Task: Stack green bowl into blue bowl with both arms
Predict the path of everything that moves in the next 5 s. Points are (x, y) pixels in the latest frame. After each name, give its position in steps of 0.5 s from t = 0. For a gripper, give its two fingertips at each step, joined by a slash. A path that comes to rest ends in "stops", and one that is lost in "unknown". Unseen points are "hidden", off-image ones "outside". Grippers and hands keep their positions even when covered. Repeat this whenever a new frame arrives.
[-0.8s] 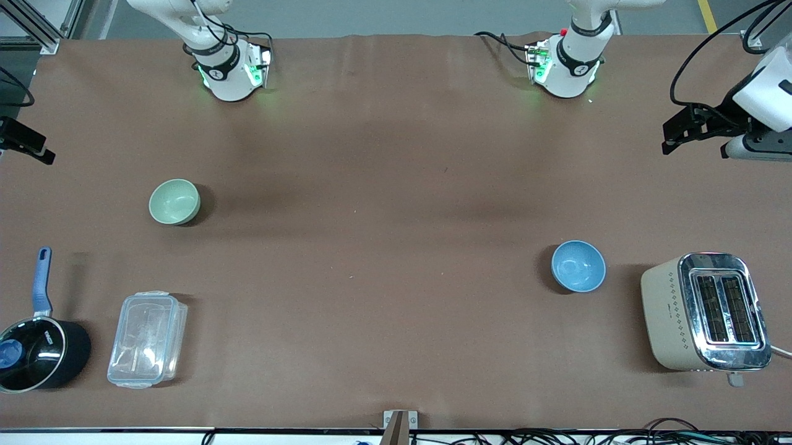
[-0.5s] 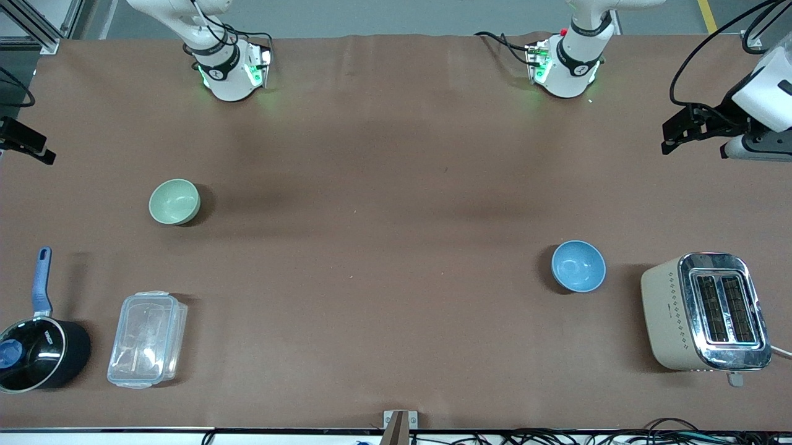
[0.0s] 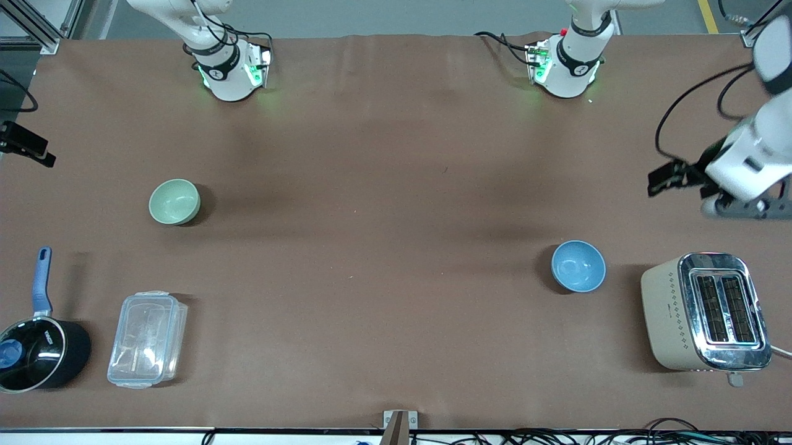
green bowl: (174, 203) (174, 203) (174, 203) (174, 203) (174, 203) (173, 203) (166, 206) (146, 214) (201, 224) (288, 230) (337, 229)
blue bowl: (578, 267) (578, 267) (578, 267) (575, 268) (552, 269) (456, 242) (381, 221) stops
robot's left gripper: (651, 193)/(699, 195) (625, 244)/(664, 243) (599, 263)/(629, 262) (597, 265)/(607, 265) (577, 274)/(578, 274) (455, 244)/(457, 244) (401, 219)/(402, 219) (394, 229)/(409, 228) (488, 255)/(532, 247) (597, 229)/(649, 222) (670, 188)/(727, 188)
robot's right gripper: (0, 160)/(52, 163) (30, 188)/(71, 193) (91, 202)/(122, 207) (125, 205)/(148, 209) (145, 207)/(164, 211) (157, 203)/(165, 204) (153, 204)/(154, 204) (126, 215)/(127, 215) (177, 222)/(178, 222) (277, 226)/(278, 226) (315, 224)/(317, 225)

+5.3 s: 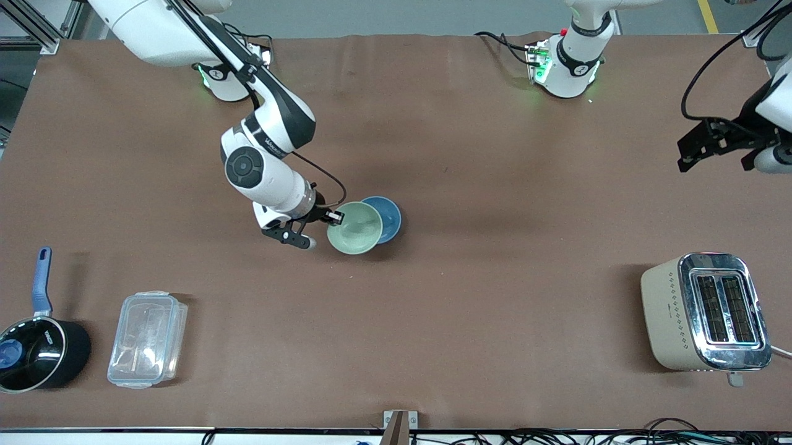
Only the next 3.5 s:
green bowl: (354, 227) (361, 223) (369, 219) (374, 218) stops
robot's left gripper: (682, 168)/(740, 167) (661, 151)/(716, 151) (653, 151)/(707, 152) (652, 151)/(706, 152) (650, 152)/(705, 153) (647, 152)/(701, 154) (643, 146)/(696, 149) (643, 145)/(695, 148)
robot's right gripper: (333, 222)/(334, 222) (350, 211)/(351, 211) (351, 211)/(352, 211) (349, 210)/(356, 211) (329, 214)/(359, 221) (227, 216)/(265, 225) (96, 175)/(144, 182) (9, 165)/(66, 167)

